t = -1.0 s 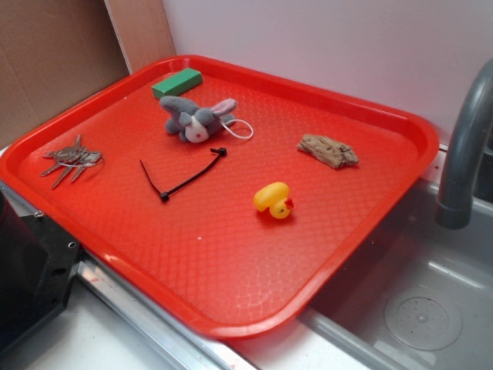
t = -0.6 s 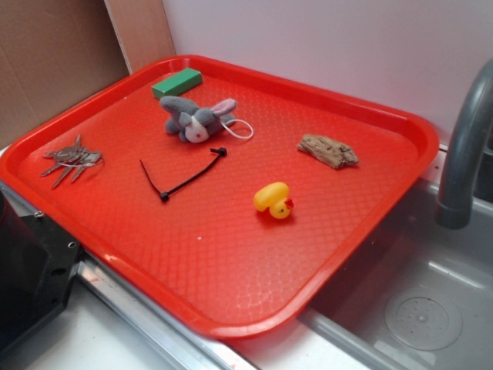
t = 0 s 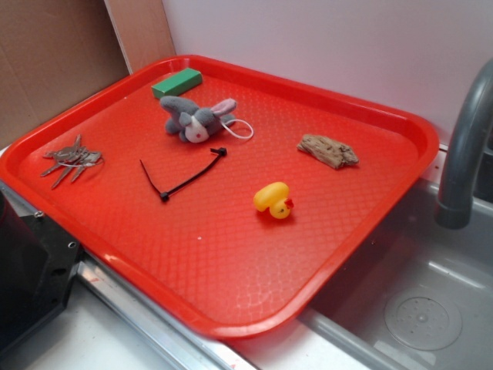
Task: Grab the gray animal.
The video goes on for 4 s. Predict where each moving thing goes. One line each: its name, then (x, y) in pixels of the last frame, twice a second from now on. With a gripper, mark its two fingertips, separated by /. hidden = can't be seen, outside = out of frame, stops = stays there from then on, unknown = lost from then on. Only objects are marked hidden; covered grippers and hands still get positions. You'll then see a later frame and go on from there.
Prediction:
gray plush bunny: (198, 120) (198, 120) (198, 120) (198, 120) (198, 120) (198, 120) (190, 96) hidden hidden
robot's right gripper: outside outside outside (164, 61)/(151, 82) (186, 92)/(172, 114) (198, 119)/(189, 141) (188, 113)/(188, 133) (123, 18)/(145, 36) outside

